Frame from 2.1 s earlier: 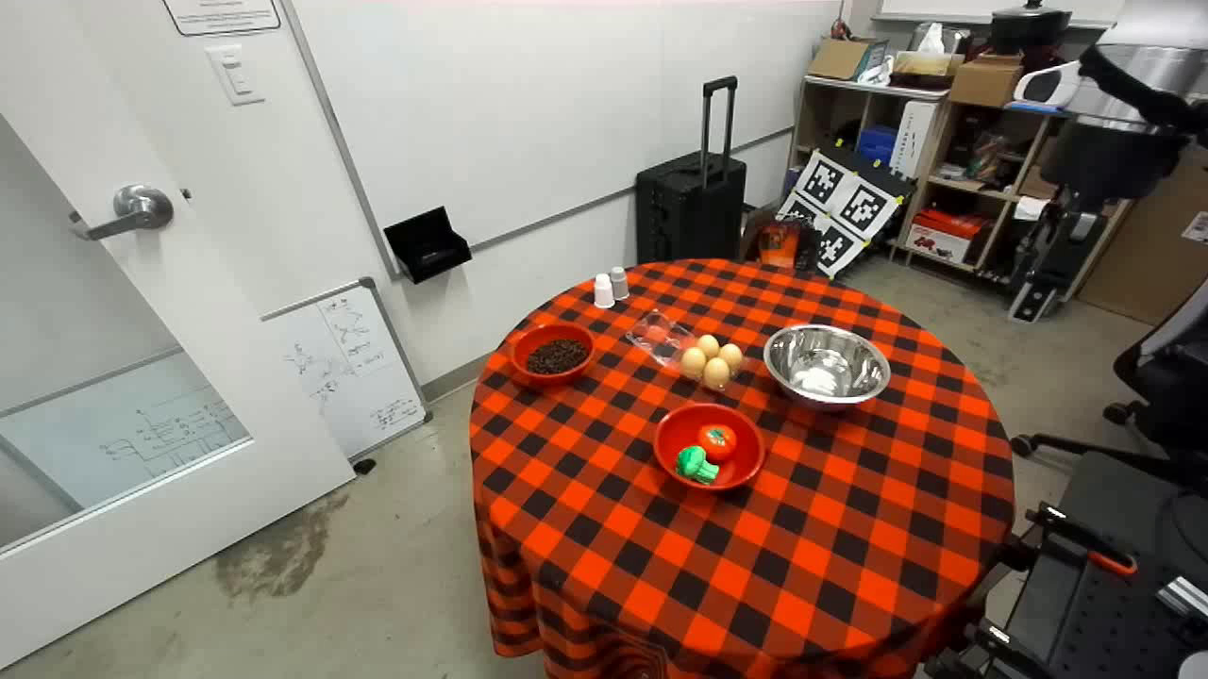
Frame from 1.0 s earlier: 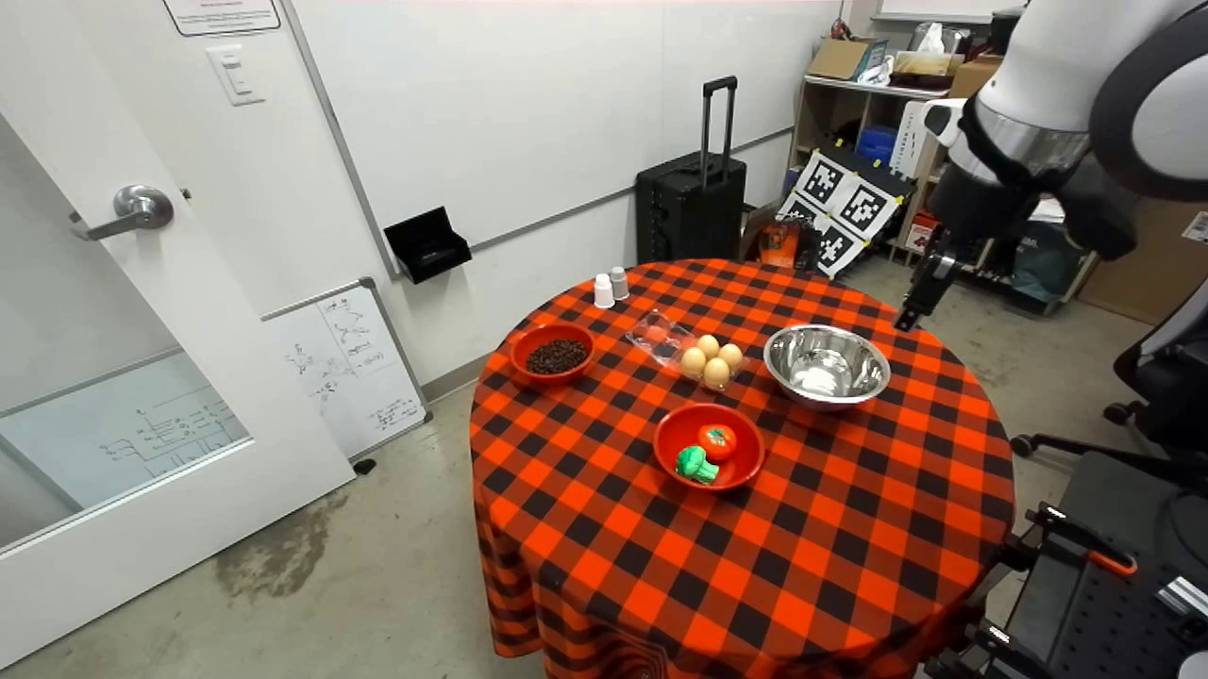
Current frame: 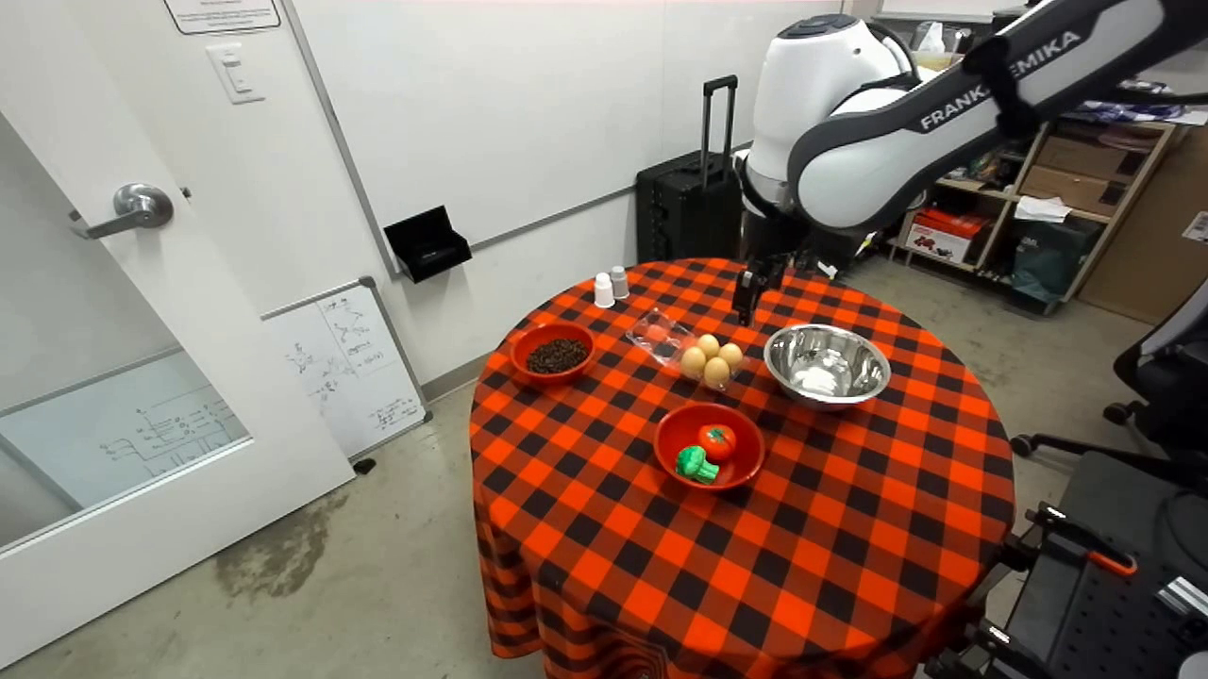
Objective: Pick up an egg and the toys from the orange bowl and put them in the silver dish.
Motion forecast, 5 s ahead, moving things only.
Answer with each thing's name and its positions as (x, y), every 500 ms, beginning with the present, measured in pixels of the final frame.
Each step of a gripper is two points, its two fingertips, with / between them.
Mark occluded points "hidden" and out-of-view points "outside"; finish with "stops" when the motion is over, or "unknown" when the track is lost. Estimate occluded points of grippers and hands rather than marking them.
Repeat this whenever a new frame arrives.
gripper: (772, 288)/(746, 324) (743, 294)/(717, 328) (742, 304)/(714, 336) (745, 316)/(717, 346) (755, 320)/(727, 350) (753, 319)/(726, 348) (750, 323)/(728, 352) (744, 323)/(730, 354) (739, 323)/(733, 355) (732, 329)/(733, 361) (732, 335)/(739, 364)

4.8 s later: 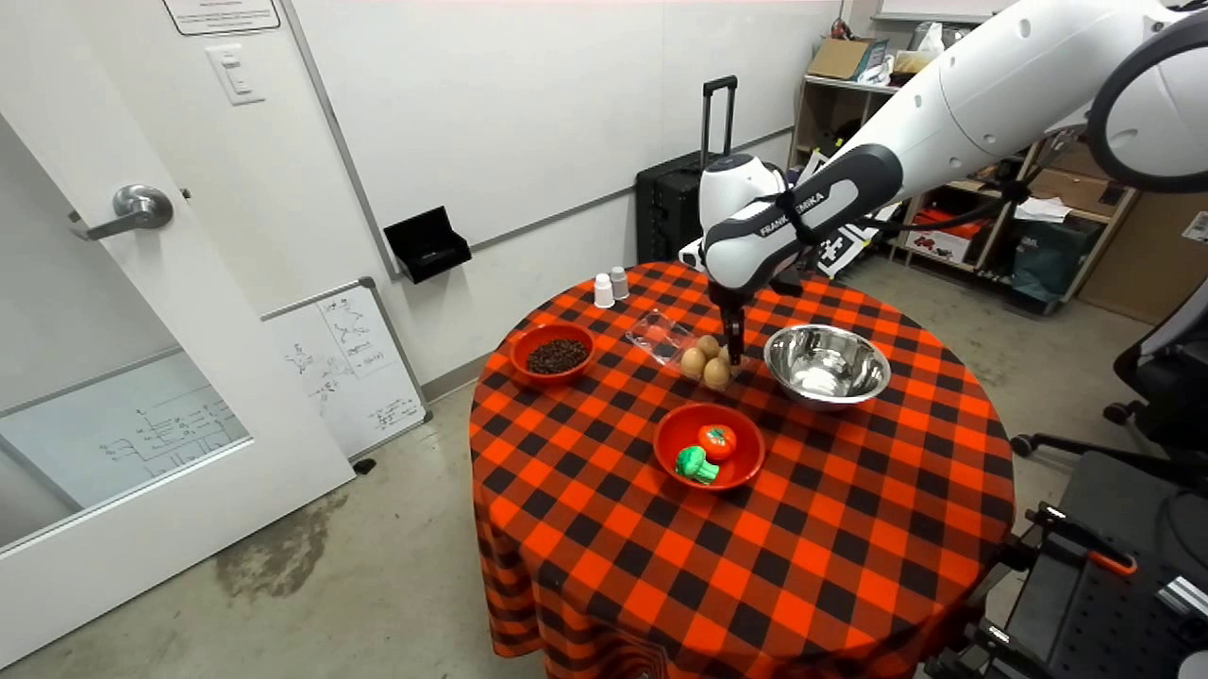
brown egg: (729, 356) (729, 356) (729, 356) (728, 358) (727, 358) (726, 346) (725, 333) (727, 319) (767, 299) (814, 300) (817, 342)
gripper: (731, 333)/(736, 363) (734, 339)/(742, 365) (734, 342)/(746, 369) (731, 349)/(744, 375) (731, 353)/(738, 368) (730, 350)/(736, 364) (727, 330)/(732, 344) (735, 311)/(740, 325) (775, 292)/(775, 307) (831, 288)/(825, 303) (837, 336)/(827, 352)

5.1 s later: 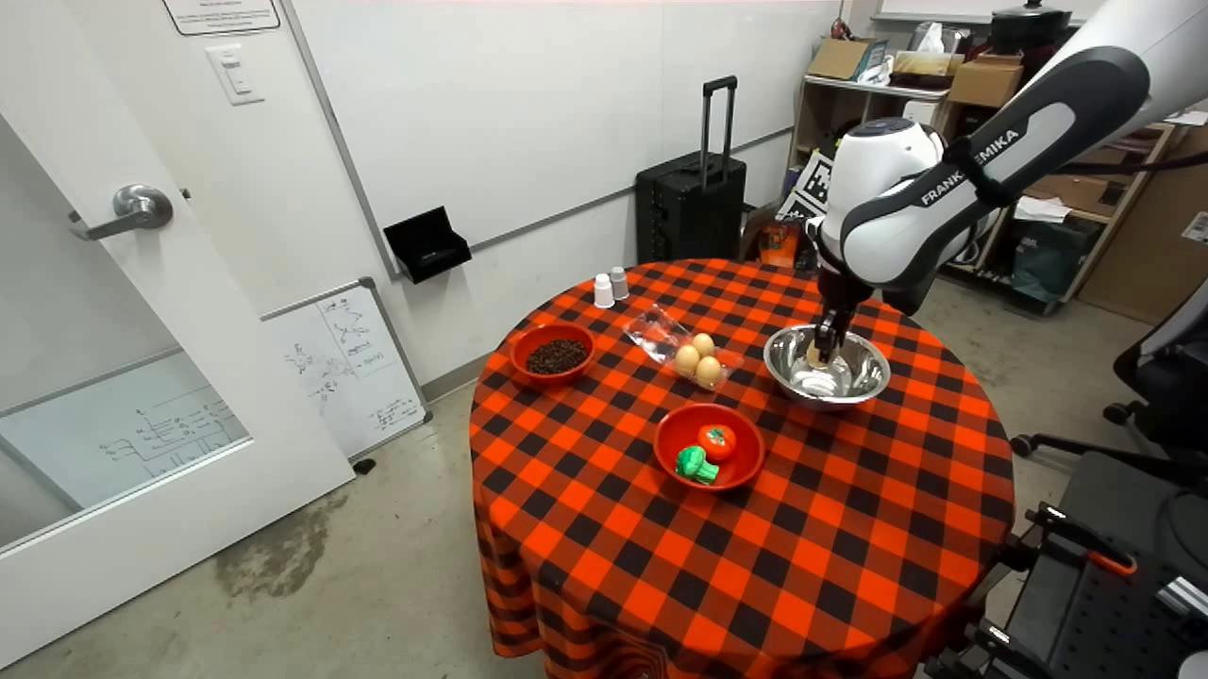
brown egg: (817, 355) (813, 378) (804, 383) (816, 388) (829, 392) (842, 390) stops
gripper: (835, 344)/(826, 360) (830, 366)/(820, 383) (814, 380)/(804, 397) (811, 367)/(795, 394) (819, 333)/(795, 363) (829, 301)/(802, 329) (799, 314)/(770, 346) (772, 351)/(735, 384) (760, 386)/(713, 416) (739, 405)/(690, 433) (731, 418)/(679, 440)

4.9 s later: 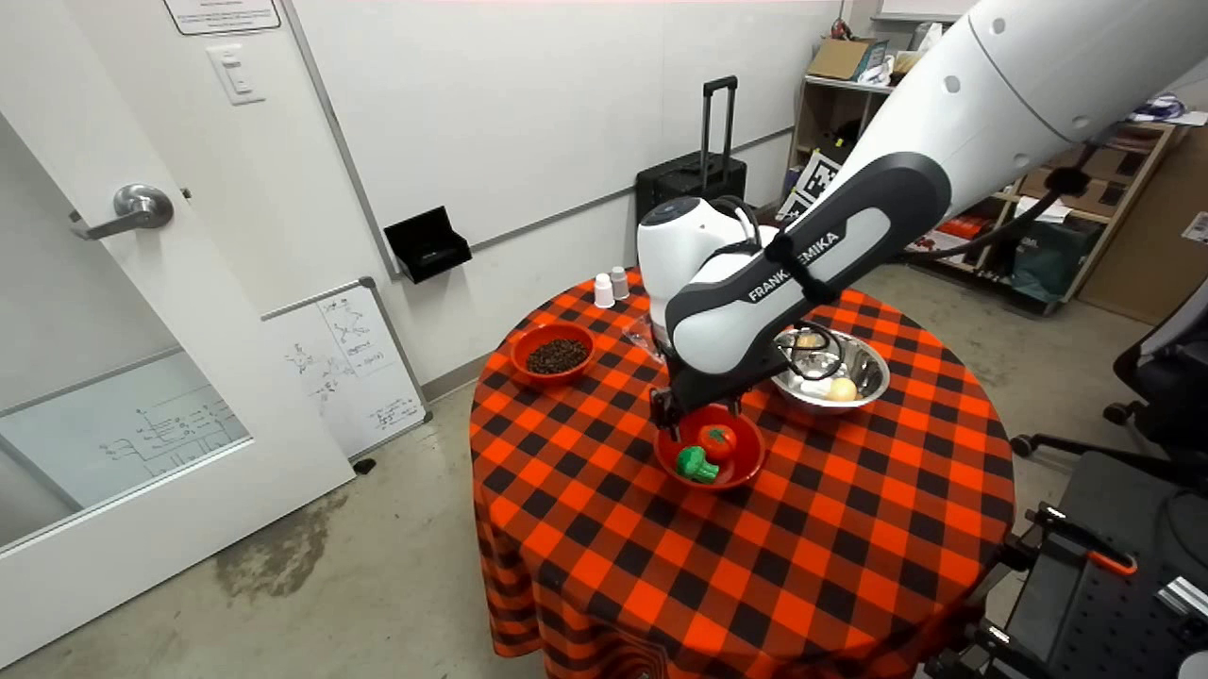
green toy broccoli: (697, 464) (697, 464) (699, 465) (694, 469) (688, 474) (690, 468) (687, 445) (694, 392) (734, 328) (777, 315) (800, 316)
red toy tomato: (715, 441) (715, 441) (717, 443) (709, 446) (695, 443) (686, 436) (693, 430) stops
gripper: (732, 416)/(681, 438) (729, 433)/(676, 451) (738, 446)/(683, 462) (729, 457)/(674, 470) (711, 465)/(666, 474) (703, 458)/(673, 463) (703, 435)/(673, 438) (706, 383)/(676, 387) (749, 320)/(719, 322) (796, 301)/(767, 302) (817, 303)/(786, 304)

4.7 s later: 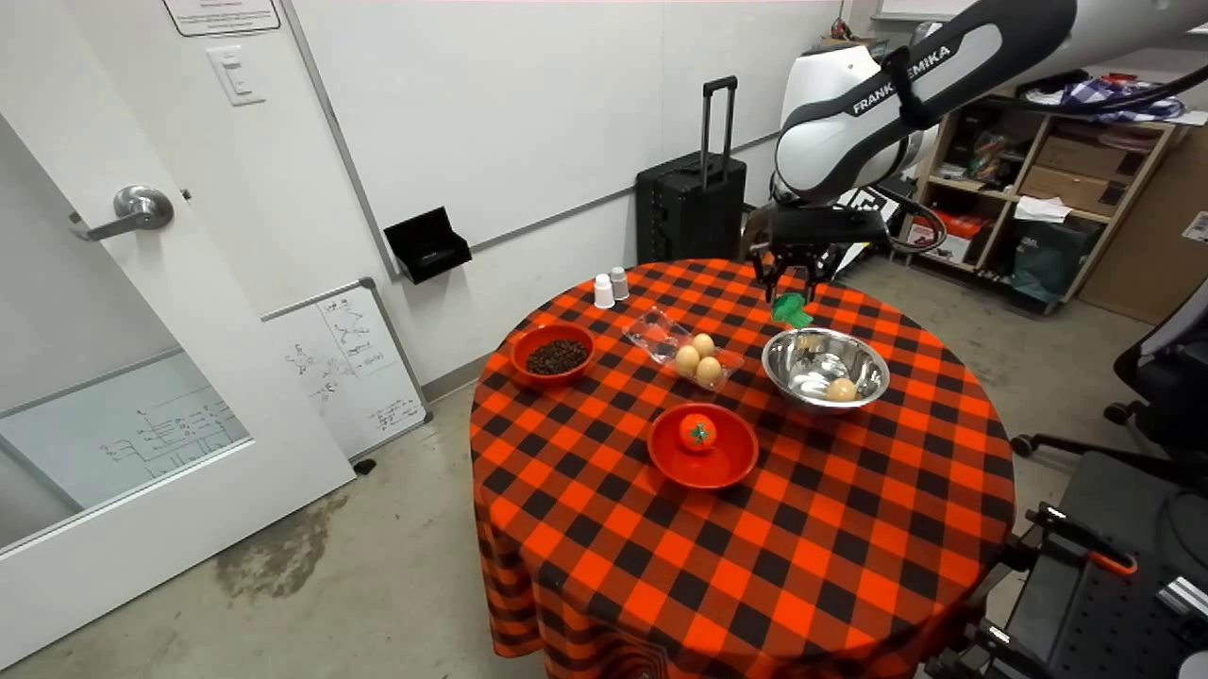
green toy broccoli: (791, 311) (804, 318) (818, 325) (830, 333) (815, 343) (814, 356) (808, 373) (805, 385) stops
gripper: (804, 302)/(774, 303) (824, 305)/(793, 306) (844, 318)/(813, 319) (842, 319)/(812, 321) (827, 331)/(798, 333) (824, 344)/(796, 347) (824, 361)/(797, 365) (831, 359)/(781, 367) (841, 367)/(793, 377) (821, 310)/(773, 323) (821, 276)/(773, 293)

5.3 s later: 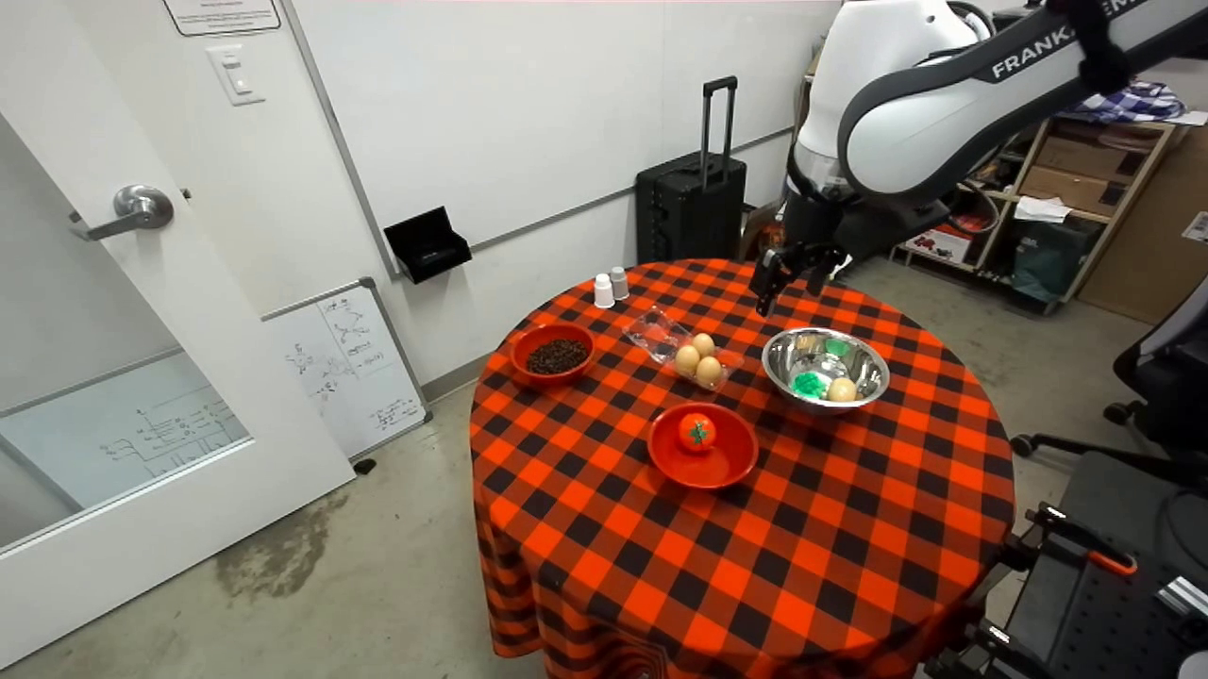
red toy tomato: (697, 432) (697, 432) (697, 432) (697, 432) (697, 432) (697, 432) (695, 432) (693, 432) (697, 394) (742, 338) (787, 329)
gripper: (810, 293)/(765, 315) (772, 327)/(725, 351) (739, 364)/(684, 383) (730, 393)/(675, 411) (729, 410)/(676, 428) (728, 413)/(676, 430) (726, 422)/(677, 439) (713, 430)/(679, 441) (711, 397)/(676, 408) (761, 326)/(726, 334) (806, 322)/(774, 331)

